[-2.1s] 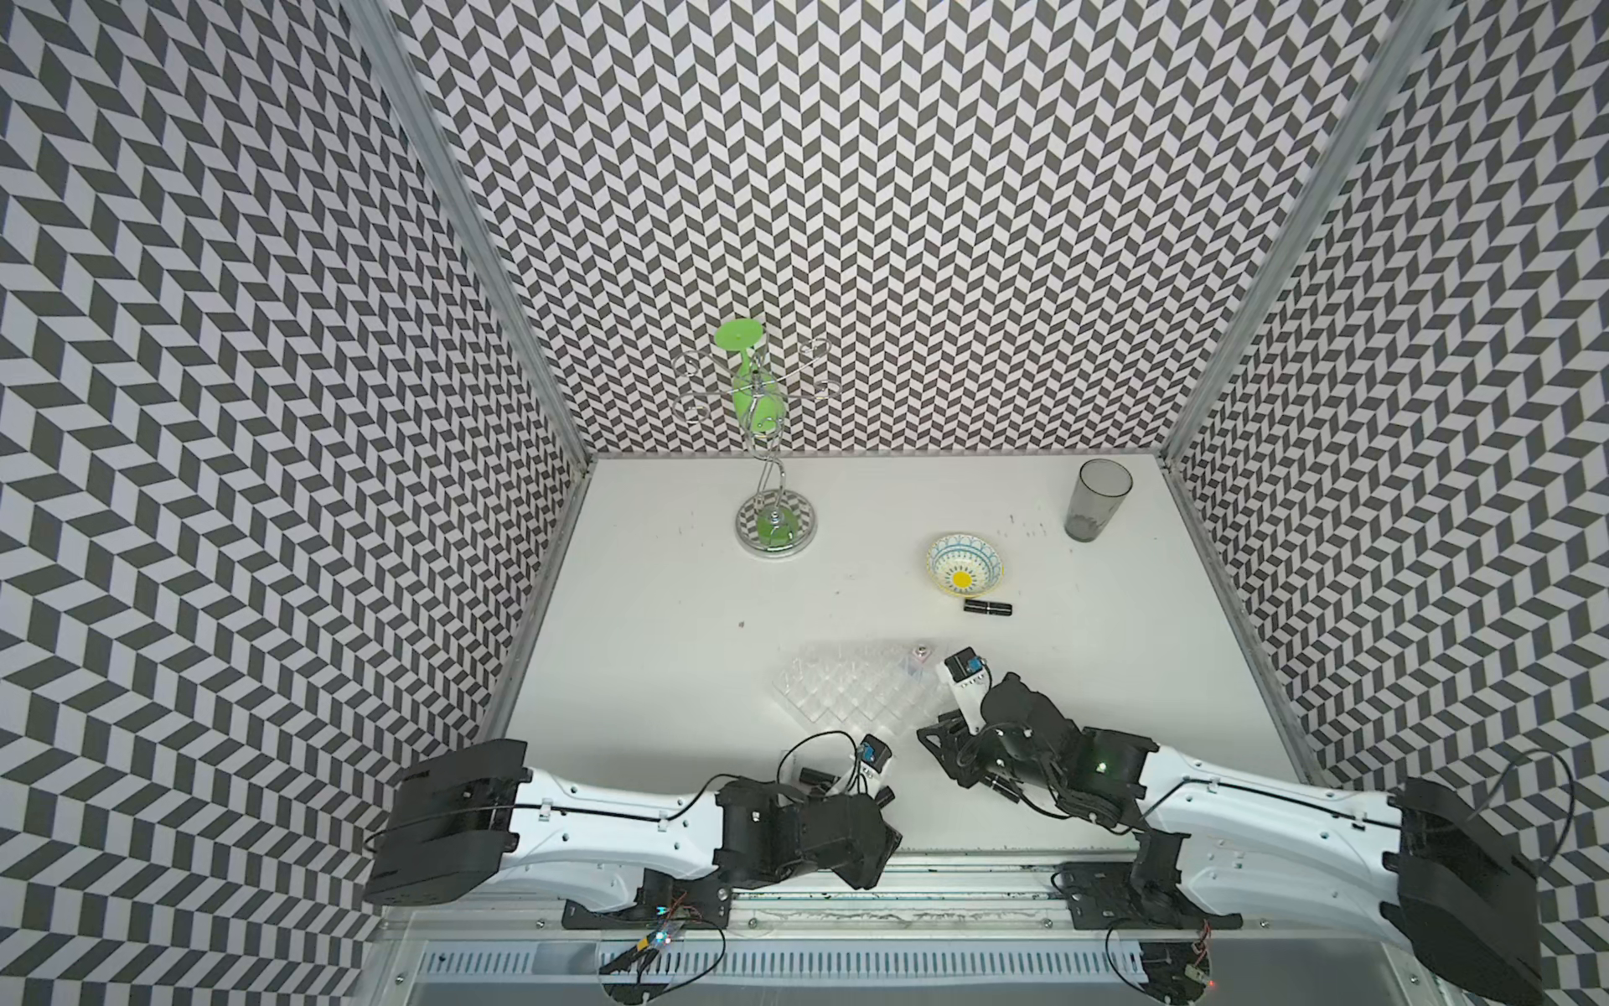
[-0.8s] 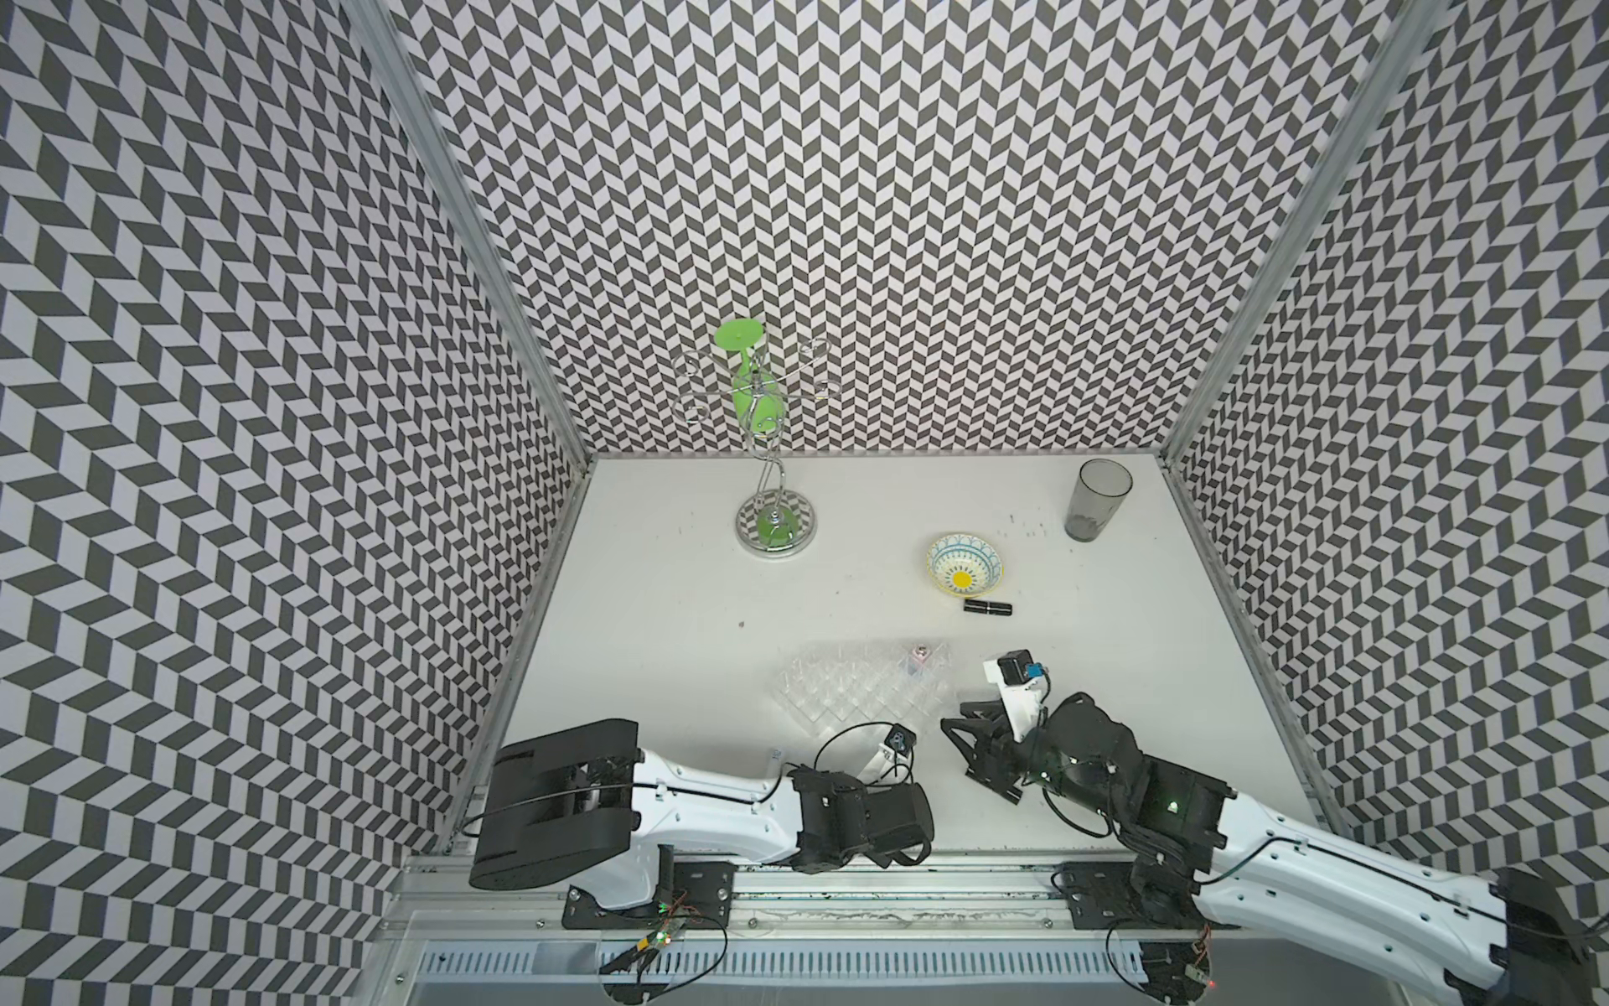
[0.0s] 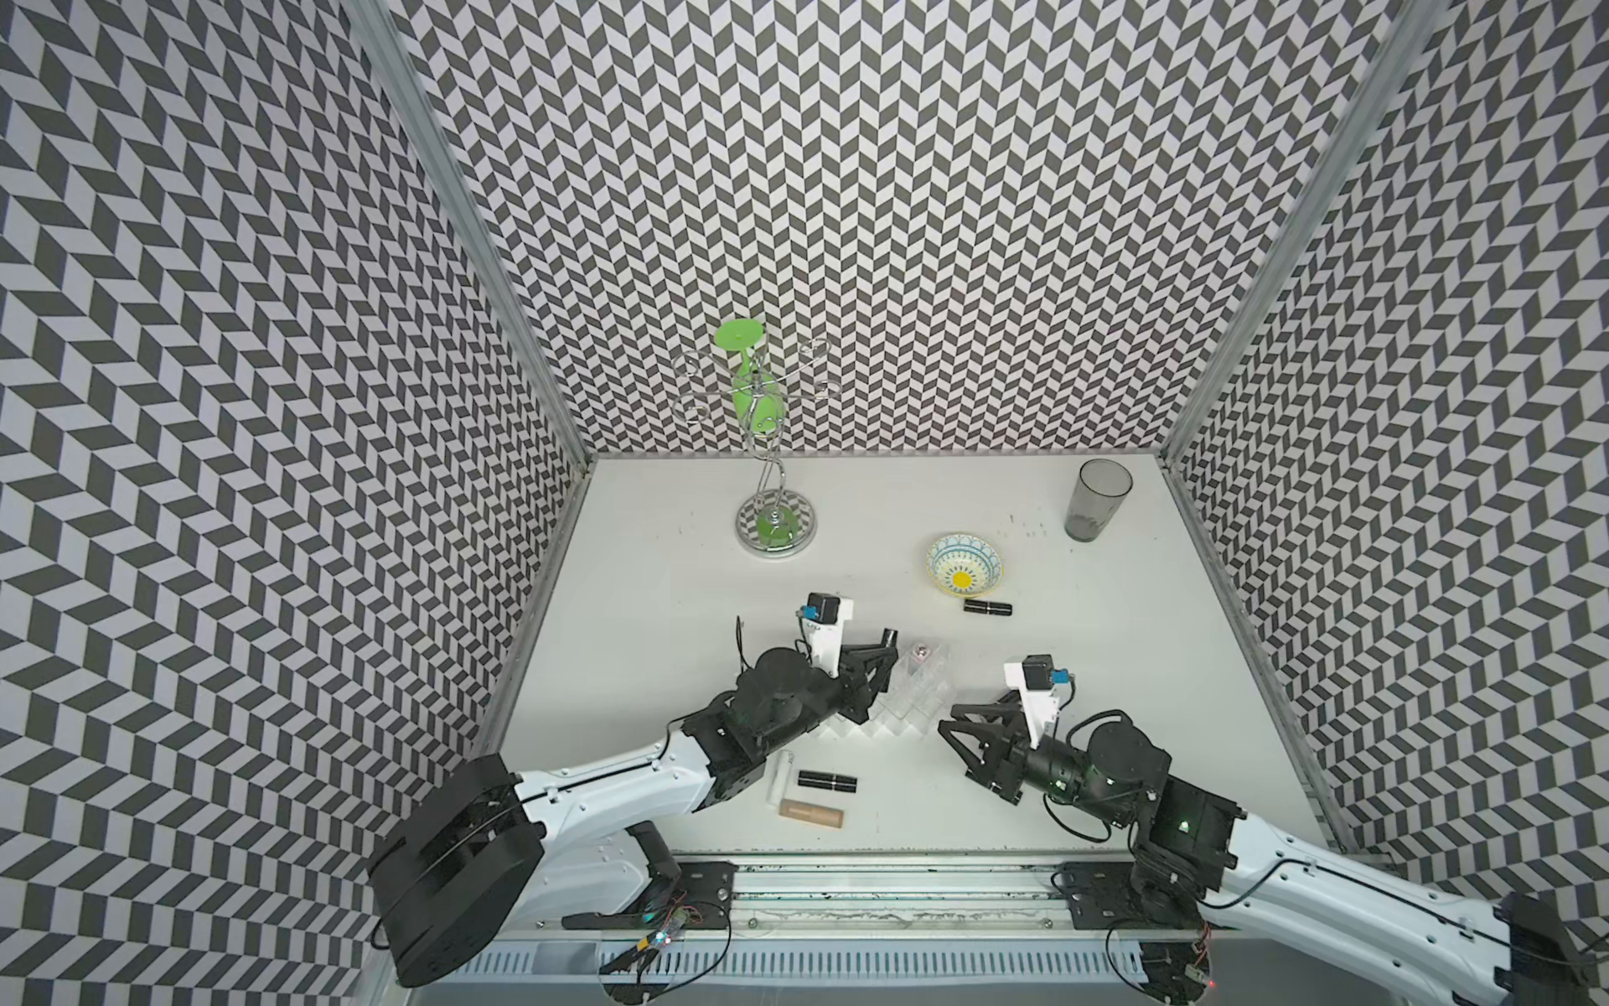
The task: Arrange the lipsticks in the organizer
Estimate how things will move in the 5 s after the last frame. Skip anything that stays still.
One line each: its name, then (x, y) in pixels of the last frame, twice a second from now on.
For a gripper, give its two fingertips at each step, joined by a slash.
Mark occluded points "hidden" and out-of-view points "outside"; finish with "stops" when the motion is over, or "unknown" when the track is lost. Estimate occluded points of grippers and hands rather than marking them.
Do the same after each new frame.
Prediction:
black lipstick: (885, 656) (872, 661) (868, 661) (868, 662) (870, 664) (889, 665) (913, 666) (938, 692) (930, 722) stops
robot's left gripper: (889, 651)/(898, 655) (873, 650)/(879, 656) (871, 649)/(876, 656) (870, 649)/(876, 655) (871, 652)/(876, 658) (856, 644)/(878, 665) (841, 628)/(873, 652) (864, 660)/(891, 716) (914, 728)/(909, 768) (923, 725)/(915, 757) (915, 714)/(911, 747)
robot's right gripper: (938, 727)/(951, 713) (905, 713)/(917, 693) (879, 705)/(888, 684) (858, 698)/(867, 680) (857, 696)/(861, 687) (864, 695)/(870, 688) (905, 677)/(916, 672) (945, 724)/(956, 718) (944, 755)/(952, 749) (943, 764)/(951, 758) (938, 768)/(946, 762)

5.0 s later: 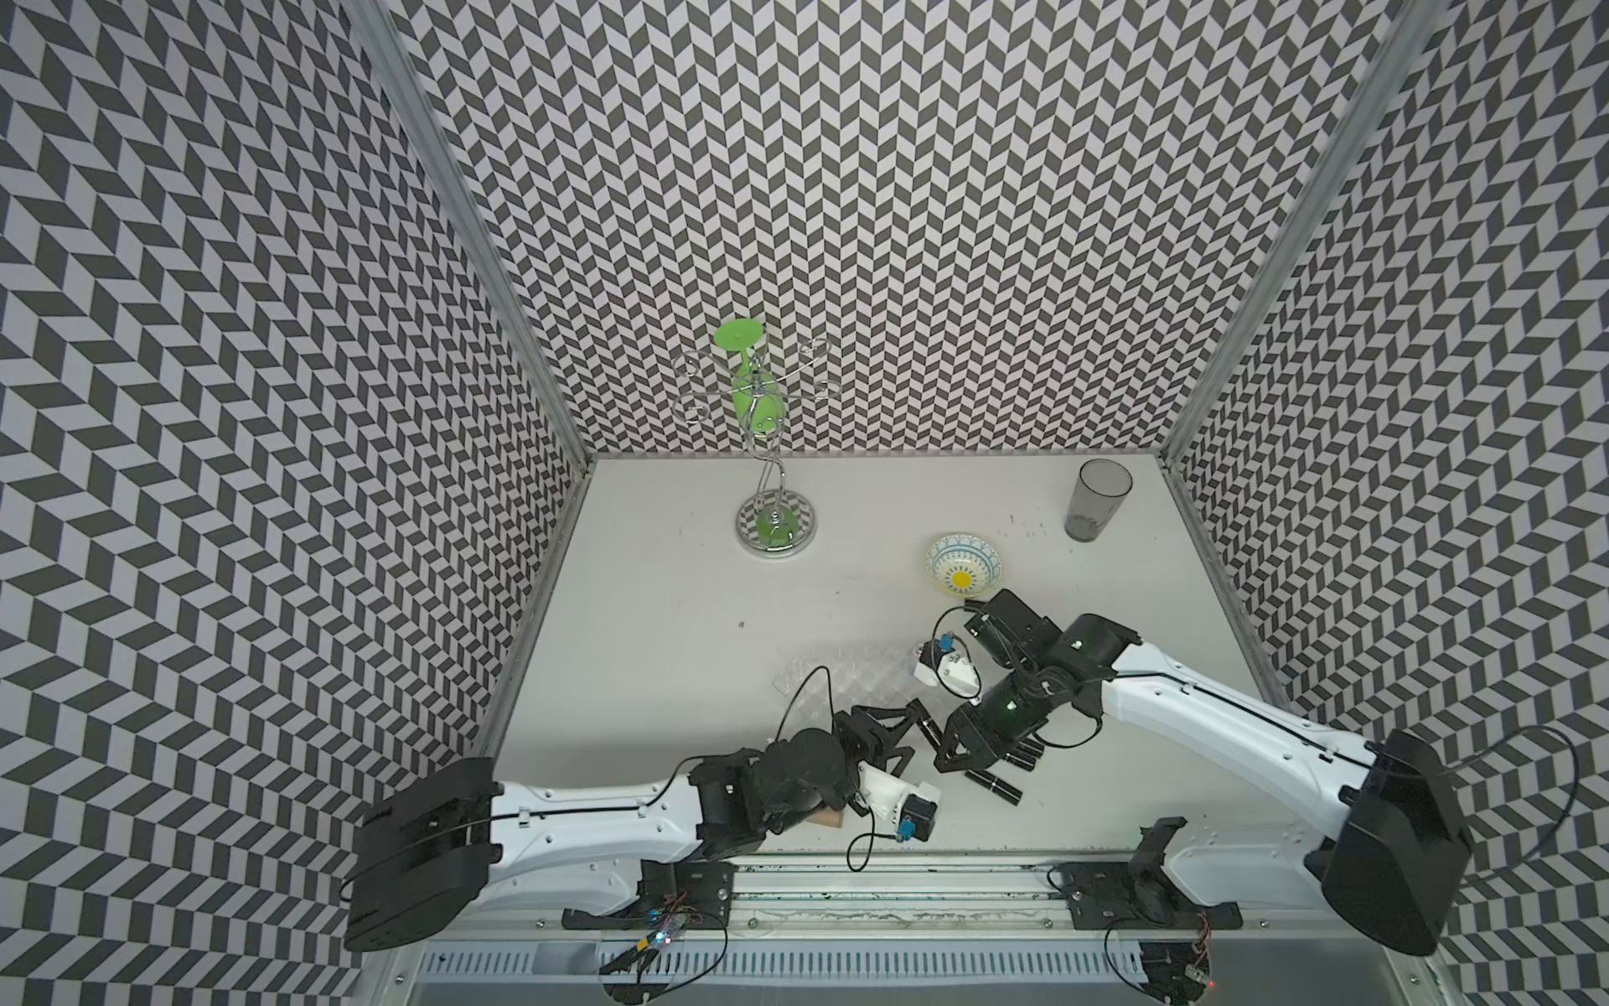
black lipstick: (930, 729) (928, 736) (928, 743) (926, 740) (923, 691) (923, 661) (922, 654) (918, 654) (920, 656) (943, 651) (938, 646)
robot's left gripper: (915, 714)/(911, 747) (922, 712)/(917, 747) (927, 716)/(921, 741) (921, 726)/(918, 740) (933, 694)/(935, 711) (937, 656)/(942, 670) (930, 656)/(934, 669) (925, 661)/(928, 673) (885, 621)/(916, 672) (838, 611)/(882, 639) (834, 611)/(879, 639)
robot's right gripper: (938, 768)/(946, 762) (932, 769)/(940, 763) (930, 772)/(938, 767) (921, 768)/(939, 755) (933, 677)/(951, 662) (924, 688)/(939, 674) (916, 657)/(931, 645) (903, 643)/(910, 637) (912, 644)/(922, 640) (938, 633)/(951, 631) (931, 628)/(944, 625)

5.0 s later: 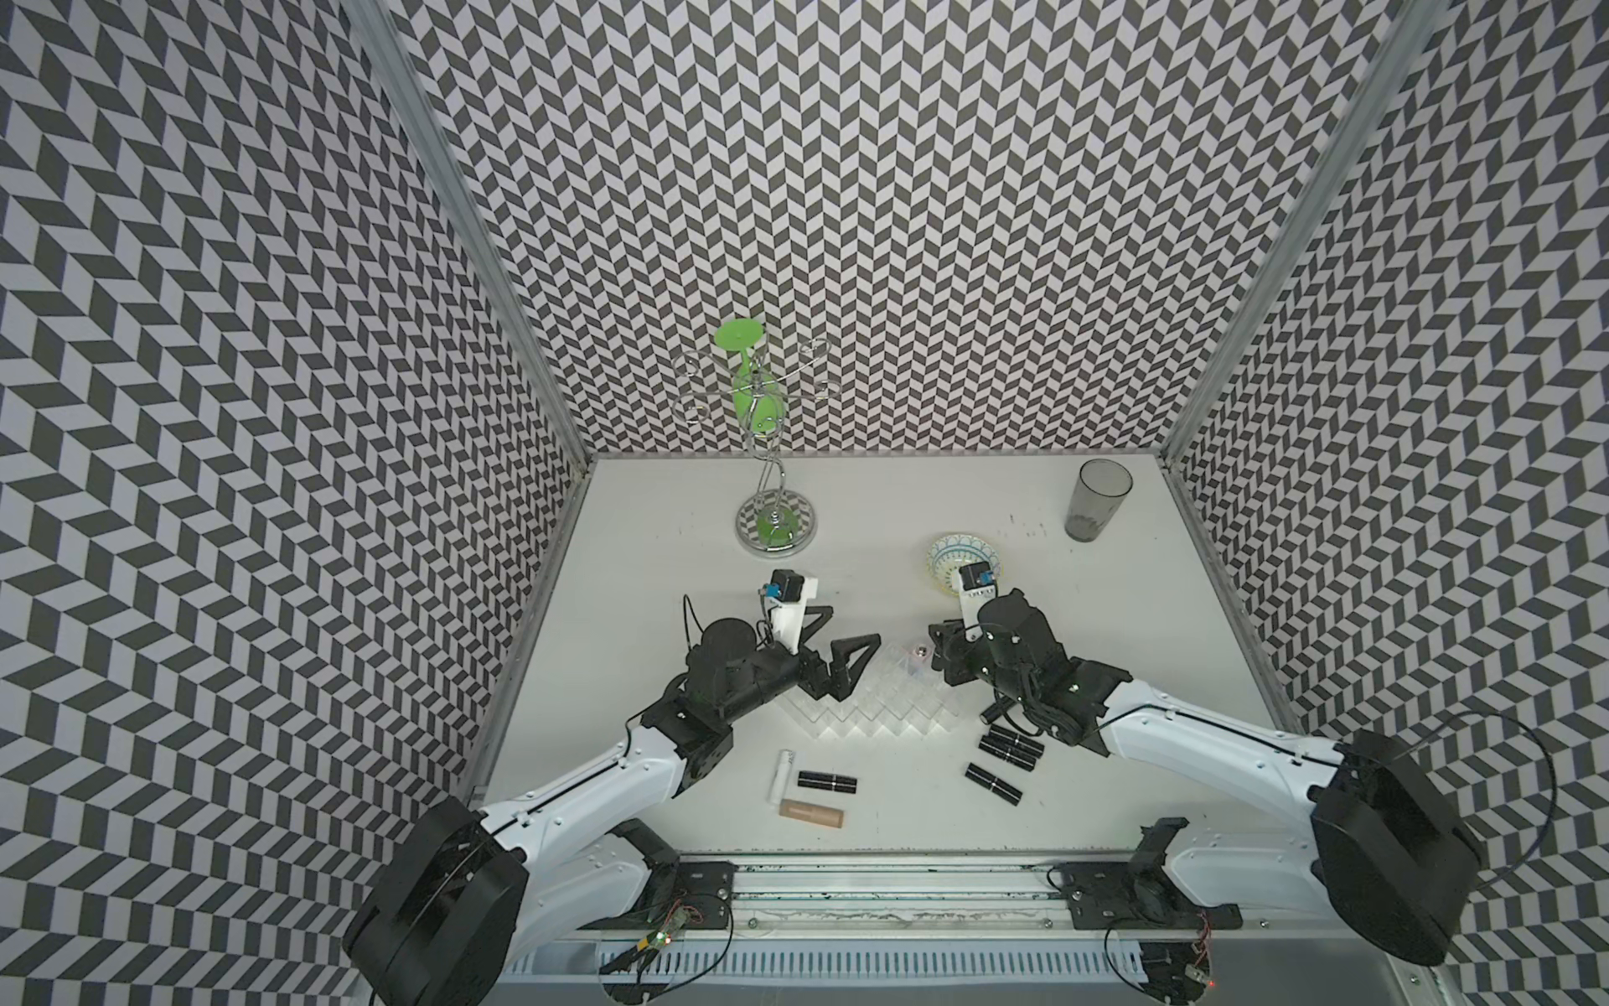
black lipstick: (1001, 707) (1001, 707) hidden hidden (1001, 707) (995, 697) (984, 675) (964, 649) (932, 659) (899, 670) (881, 677)
robot's left gripper: (834, 611)/(879, 639) (833, 617)/(877, 644) (828, 629)/(872, 657) (826, 636)/(871, 660) (830, 637)/(873, 665) (826, 641)/(870, 669) (825, 642)/(869, 669) (855, 658)/(888, 692) (890, 679)/(912, 718) (899, 690)/(907, 710) (895, 696)/(899, 704)
robot's right gripper: (931, 628)/(944, 625) (927, 639)/(940, 635) (915, 642)/(938, 635) (926, 644)/(953, 637) (1001, 689)/(1027, 692) (982, 696)/(1007, 698) (976, 676)/(988, 676) (951, 634)/(960, 633) (883, 683)/(887, 678) (880, 676)/(884, 671) (875, 671)/(879, 666)

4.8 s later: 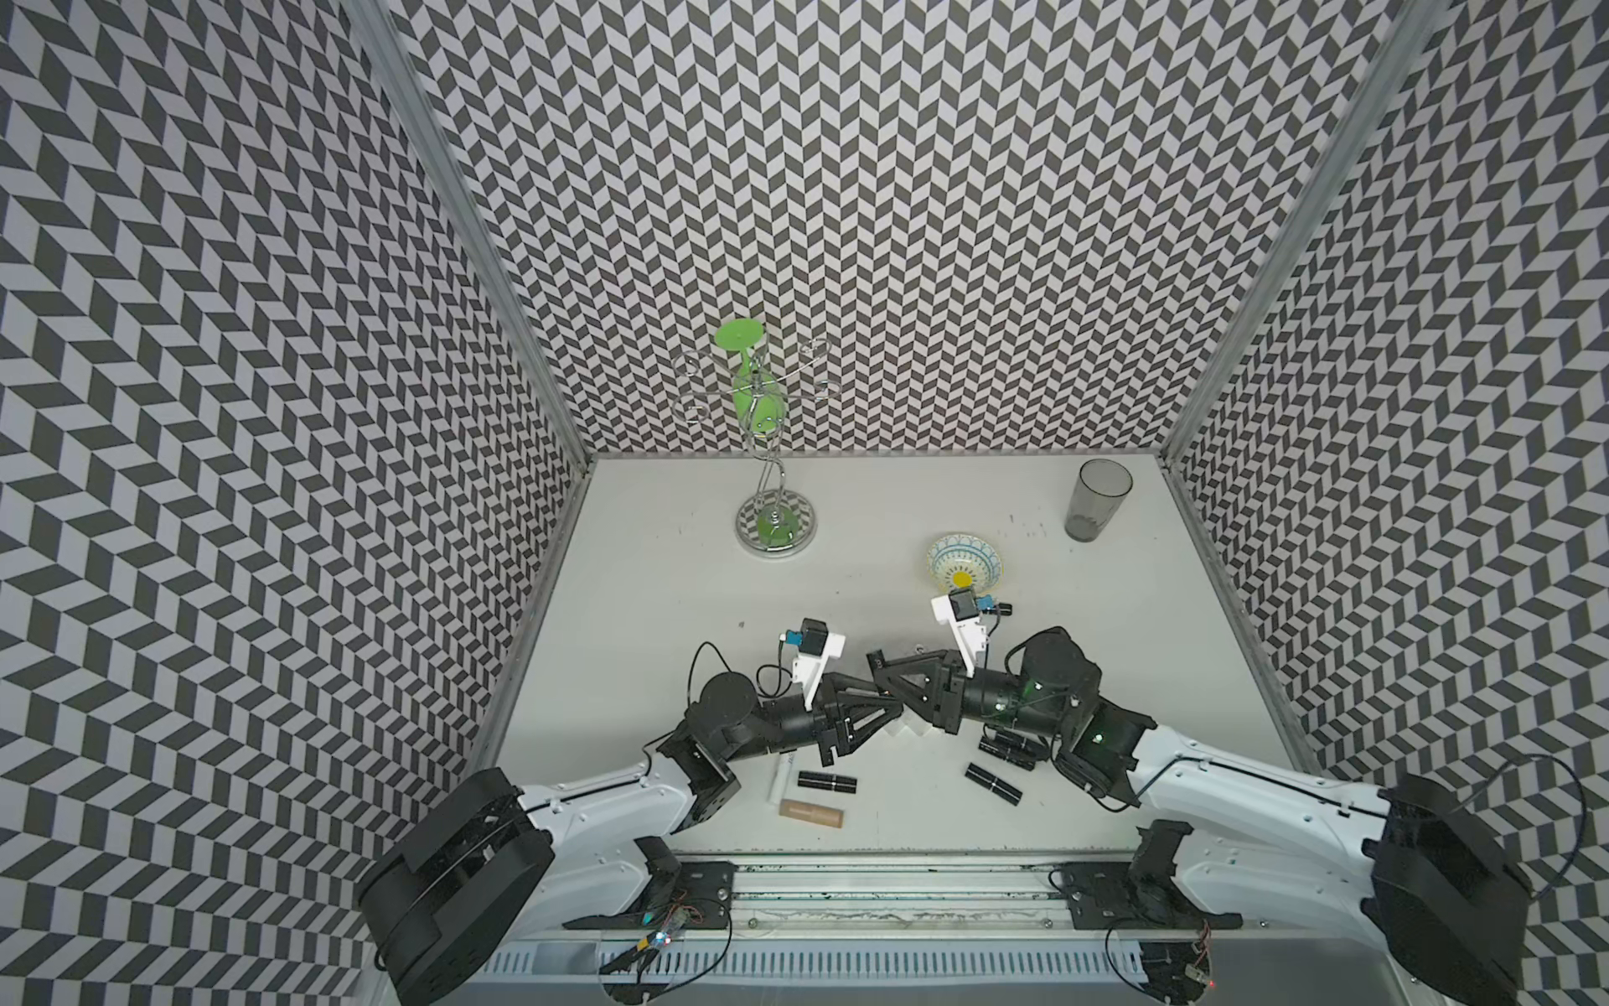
black lipstick: (880, 677) (882, 677) (884, 678) (888, 675) (894, 651) (890, 639) (891, 650) stops
robot's left gripper: (898, 695)/(903, 707) (893, 692)/(899, 701) (889, 698)/(896, 706) (871, 675)/(903, 709) (835, 653)/(875, 682) (841, 662)/(878, 687) (846, 661)/(880, 686) (846, 668)/(880, 693) (854, 686)/(885, 712) stops
robot's right gripper: (877, 672)/(880, 668) (874, 669)/(888, 658) (870, 659)/(881, 652) (879, 651)/(887, 646) (885, 625)/(895, 621) (882, 609)/(892, 605) (883, 624)/(893, 620) (881, 639)/(904, 627) (957, 720)/(974, 715) (973, 790)/(994, 783) (968, 793)/(986, 785)

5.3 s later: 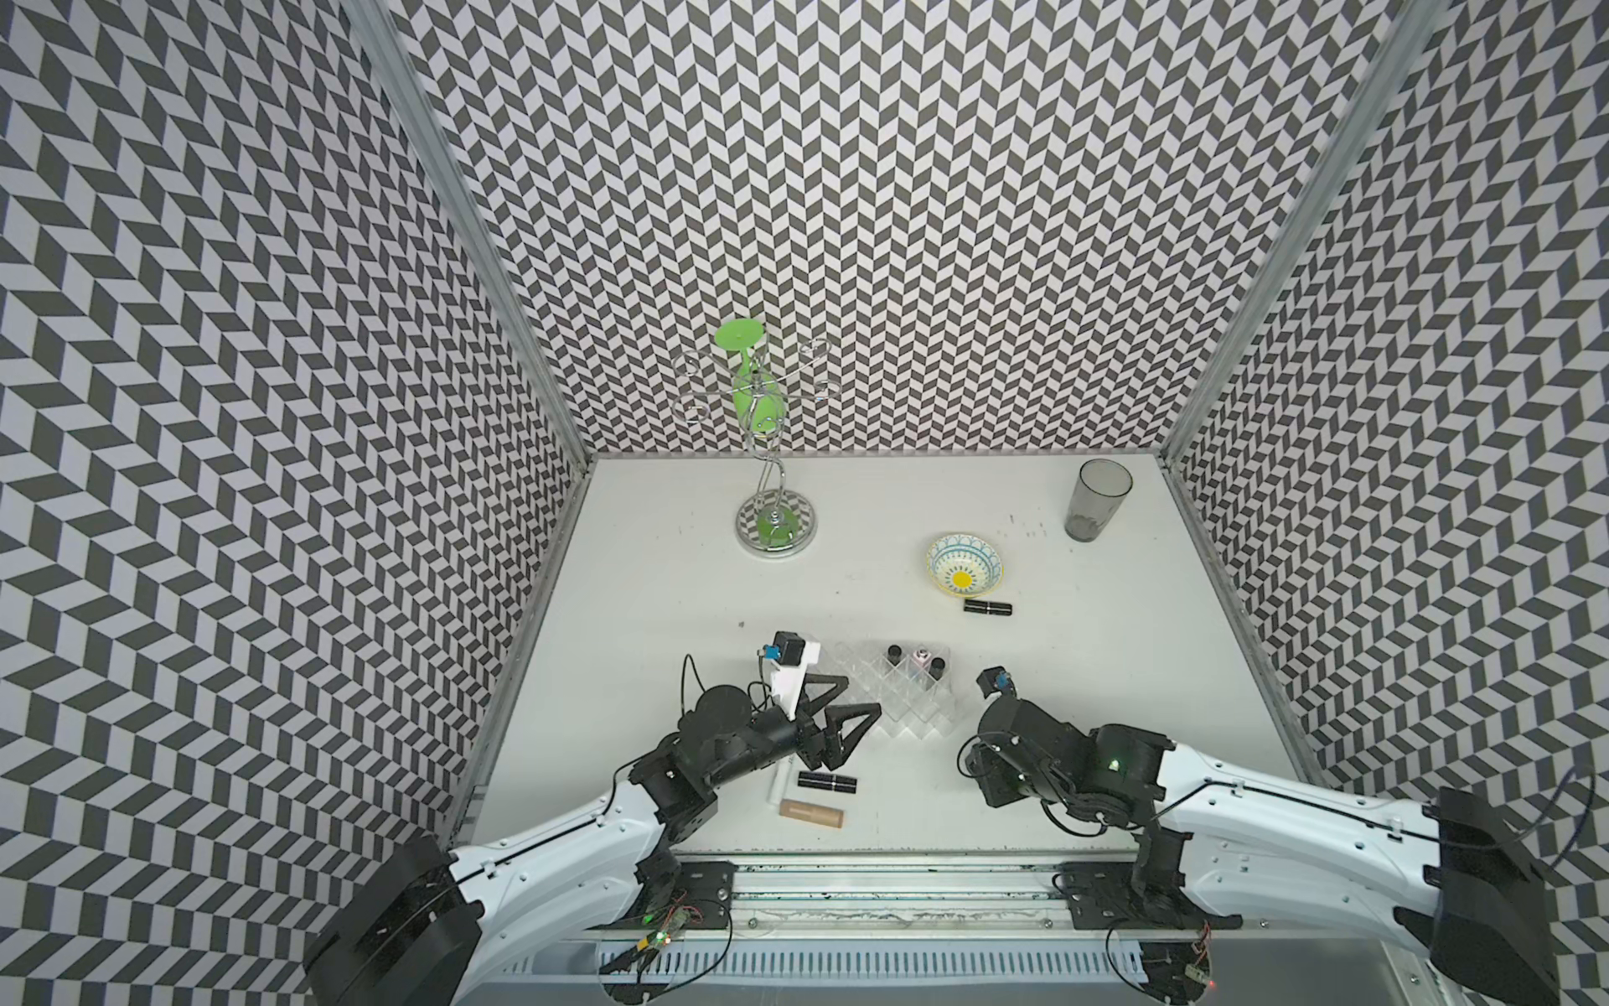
black lipstick: hidden hidden hidden (945, 745) (918, 689) (915, 691) (912, 693) (908, 696) (903, 692) (894, 674) (870, 767)
robot's left gripper: (849, 683)/(880, 710) (849, 684)/(881, 712) (850, 684)/(881, 713) (867, 701)/(890, 745) (908, 690)/(926, 760) (918, 700)/(907, 742) (921, 684)/(912, 714) (923, 689)/(920, 706) (920, 684)/(918, 700) (916, 677)/(916, 691) (908, 670)/(910, 678)
robot's right gripper: (968, 764)/(990, 757) (973, 777)/(996, 770) (969, 781)/(982, 776) (915, 737)/(926, 732) (906, 682)/(914, 678) (905, 679)/(912, 676) (897, 689)/(903, 686) (895, 694)/(899, 692) (892, 690)/(896, 689) (886, 684)/(893, 682) (884, 671)/(887, 672)

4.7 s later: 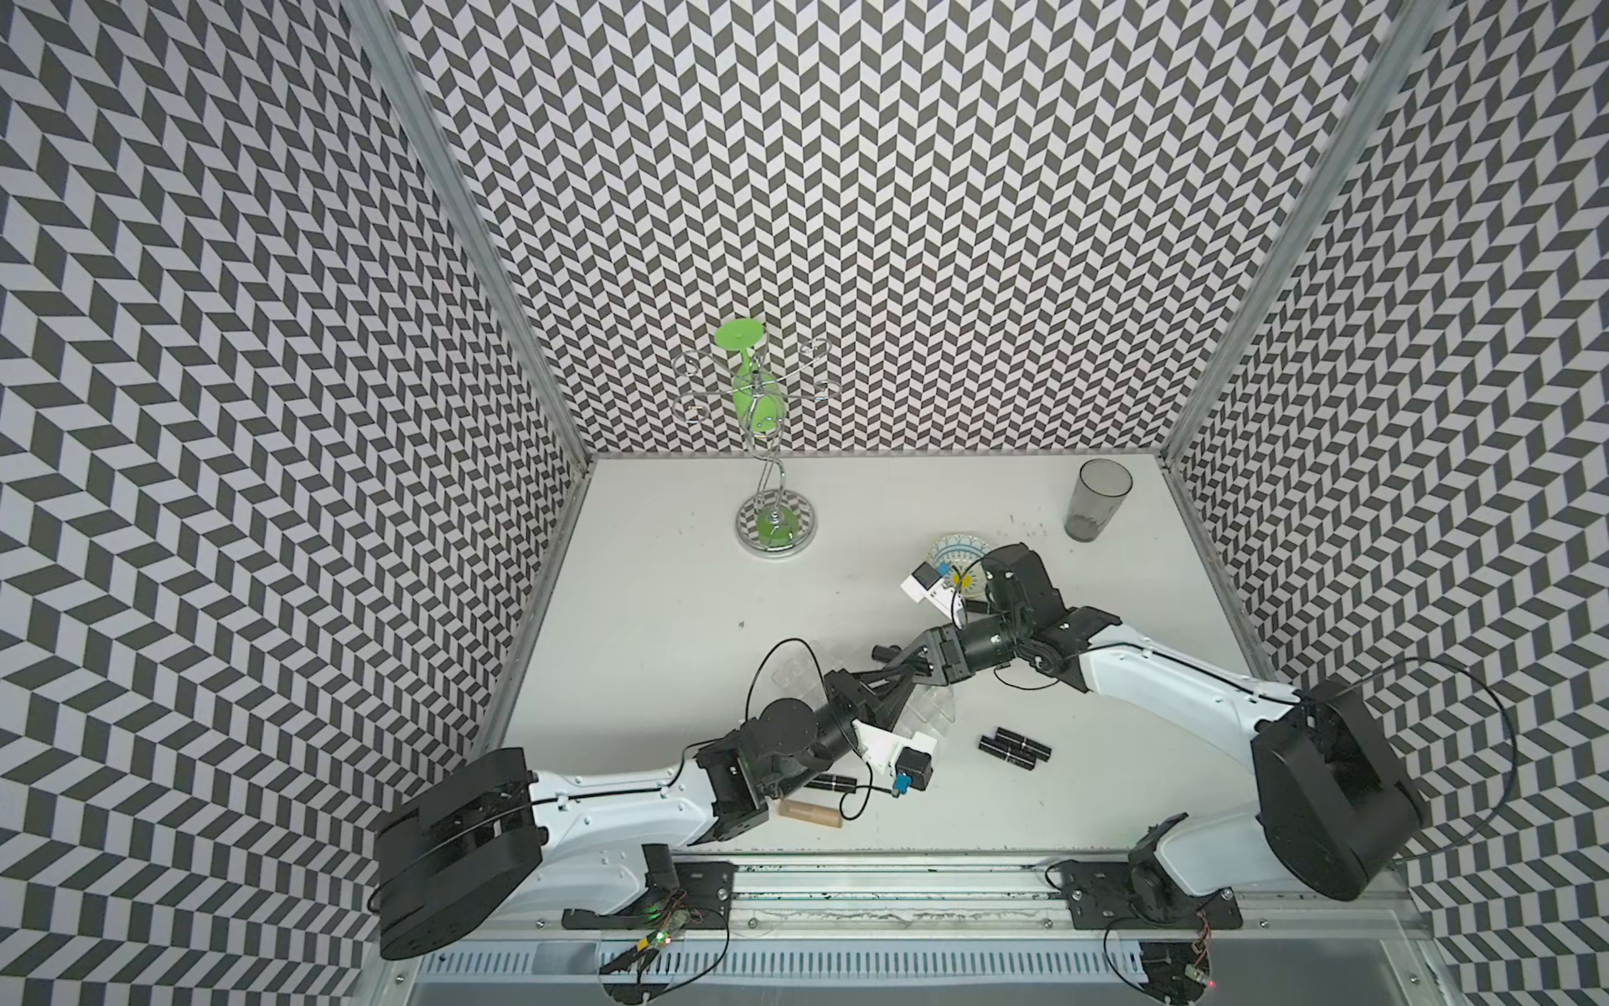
black lipstick: (890, 664) (857, 835) (840, 837) (840, 837) (840, 837) (840, 837) hidden hidden (860, 701) stops
robot's left gripper: (913, 672)/(914, 679) (906, 669)/(908, 678) (819, 651)/(834, 663) (776, 644)/(795, 649) (772, 643)/(791, 648) (773, 645)/(792, 651) (783, 652)/(802, 663) (796, 652)/(811, 687) (832, 677)/(846, 701) (841, 669)/(850, 685) (843, 676)/(850, 686)
robot's right gripper: (885, 673)/(891, 672) (886, 672)/(889, 672) (912, 774)/(922, 763) (865, 853)/(877, 819) (829, 858)/(840, 821) (840, 850)/(848, 829) (858, 789)/(866, 775) (857, 708)/(863, 702) stops

